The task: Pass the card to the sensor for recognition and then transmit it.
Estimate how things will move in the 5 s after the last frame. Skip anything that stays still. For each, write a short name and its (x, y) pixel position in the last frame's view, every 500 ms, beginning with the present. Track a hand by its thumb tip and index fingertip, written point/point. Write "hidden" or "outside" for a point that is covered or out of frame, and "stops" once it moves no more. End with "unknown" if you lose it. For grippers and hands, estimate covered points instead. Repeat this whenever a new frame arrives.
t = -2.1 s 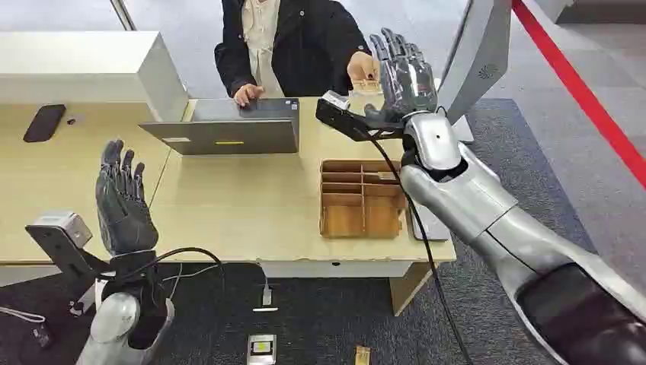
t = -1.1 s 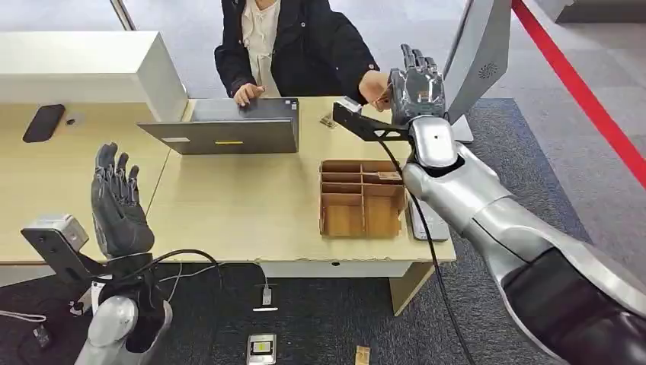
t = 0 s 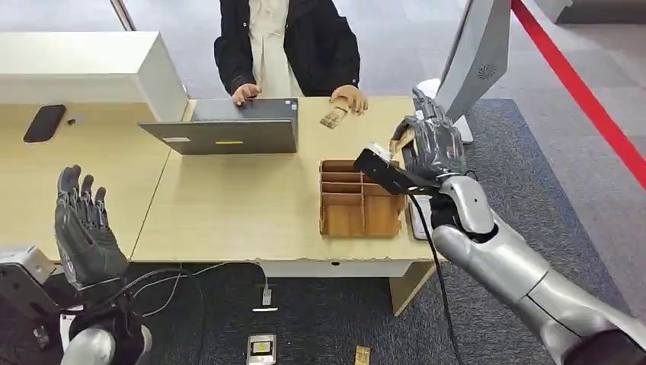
tan printed card: (403, 143) (413, 179) (406, 199) (403, 207) (412, 206) (433, 194) (440, 182) (439, 176) (445, 200) (449, 217) (440, 220)
left robot hand: (63, 206)/(74, 168) (42, 214)/(57, 169) (35, 214)/(53, 168) (45, 207)/(65, 160) (52, 202)/(73, 157) (57, 203)/(77, 158) (59, 202)/(79, 158) (59, 201)/(79, 158) (61, 199)/(81, 156) (63, 197)/(83, 154) (63, 193)/(84, 149)
right robot hand: (401, 149)/(396, 135) (410, 186)/(406, 169) (404, 203)/(400, 189) (400, 210)/(396, 198) (411, 211)/(407, 198) (431, 200)/(426, 189) (437, 190)/(432, 179) (437, 184)/(433, 172) (443, 207)/(438, 196) (447, 222)/(442, 212) (437, 224)/(433, 215)
human hand on the left: (258, 91)/(249, 98) (248, 96)/(234, 101) stops
operator's human hand: outside outside (17, 349)/(21, 356) (38, 344)/(43, 356) (42, 351)/(46, 359) outside (33, 353)/(38, 360) outside outside outside outside

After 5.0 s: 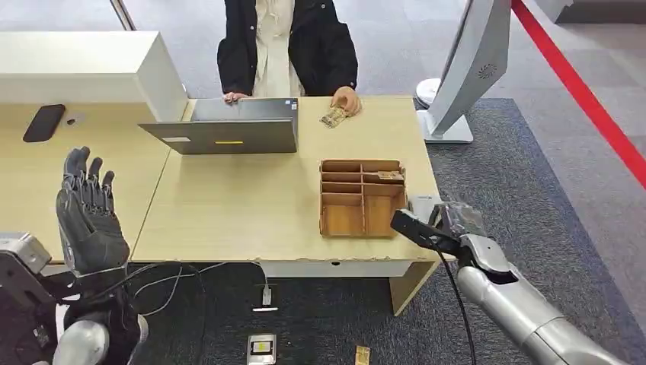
tan printed card: (440, 220) (425, 219) (429, 205) (449, 152) (427, 106) (404, 80) (394, 79) (384, 79) (369, 81) (349, 97) (343, 116)
left robot hand: (63, 193)/(84, 149) (76, 178)/(96, 137) (84, 185)/(101, 146) (73, 190)/(88, 154) (97, 179)/(113, 141) (119, 169)/(137, 130) (126, 166)/(142, 128) (133, 163)/(148, 126) (131, 159)/(146, 124) (112, 156)/(124, 112) (90, 151)/(102, 90)
right robot hand: (437, 224)/(433, 215) (423, 224)/(418, 214) (426, 212)/(421, 203) (444, 160)/(449, 141) (423, 114)/(423, 95) (402, 87)/(397, 69) (394, 87)/(390, 68) (385, 87)/(382, 66) (364, 97)/(386, 54) (344, 128)/(383, 71) (339, 175)/(364, 114)
human hand on the right: (332, 105)/(345, 111) (332, 105)/(345, 111) (332, 105)/(345, 111) (332, 105)/(345, 111) (354, 73)/(358, 83) (370, 53)/(370, 64) (370, 64)/(374, 71) (370, 74)/(378, 78) (363, 78)/(371, 83) (347, 89)/(357, 97) (340, 106)/(351, 114)

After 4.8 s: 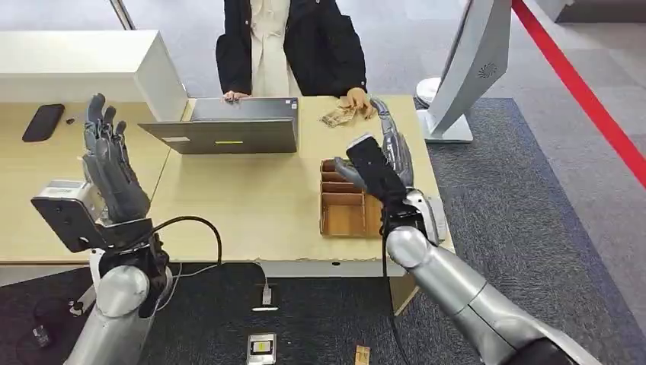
left robot hand: (89, 156)/(100, 96) (92, 144)/(106, 81) (109, 135)/(124, 74) (131, 129)/(145, 73) (134, 129)/(149, 73) (137, 129)/(153, 73) (140, 129)/(156, 73) (143, 128)/(159, 74) (145, 127)/(162, 74) stops
right robot hand: (336, 160)/(372, 100) (343, 198)/(352, 136) (348, 206)/(348, 144) (357, 196)/(360, 137) (385, 193)/(387, 140) (401, 197)/(408, 149) (400, 196)/(409, 149) (393, 191)/(399, 144) (390, 188)/(393, 140) (390, 186)/(393, 146) (391, 180)/(394, 163)
operator's human hand: outside outside outside (43, 306)/(36, 321) (67, 319)/(57, 336) (61, 319)/(53, 336) (42, 302)/(34, 321) (37, 301)/(29, 319) (34, 302)/(27, 319) (33, 306)/(28, 322) (27, 309)/(22, 325)

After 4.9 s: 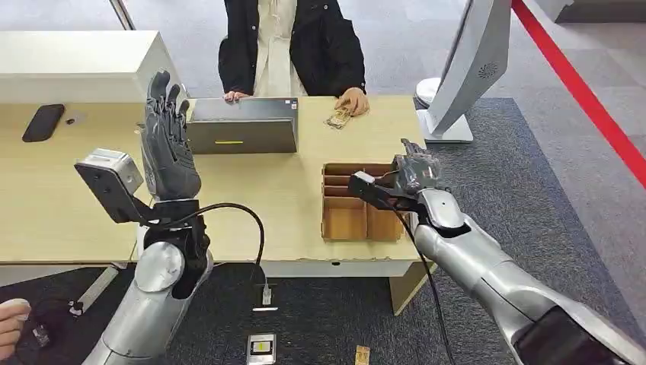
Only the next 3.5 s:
tan printed card: (393, 174) (395, 168) (382, 134) (369, 99) (356, 82) hidden (367, 75) (350, 94)
left robot hand: (147, 126)/(165, 73) (147, 127)/(166, 74) (153, 123)/(172, 70) (159, 119)/(178, 67) (181, 118)/(200, 66) (187, 121)/(208, 68) (181, 123)/(201, 69) (189, 140)/(209, 96)
right robot hand: (391, 181)/(395, 164) (393, 175)/(394, 158) (380, 141)/(379, 126) (367, 107)/(363, 94) (355, 91)/(352, 76) (359, 94)/(358, 76) (354, 92)/(368, 43) (342, 152)/(385, 96)
human hand on the right: (335, 107)/(347, 113) (335, 107)/(347, 113) (349, 97)/(362, 100) (363, 87)/(378, 87) (346, 94)/(356, 96) (351, 95)/(362, 93) (361, 77)/(371, 80) (350, 88)/(358, 94)

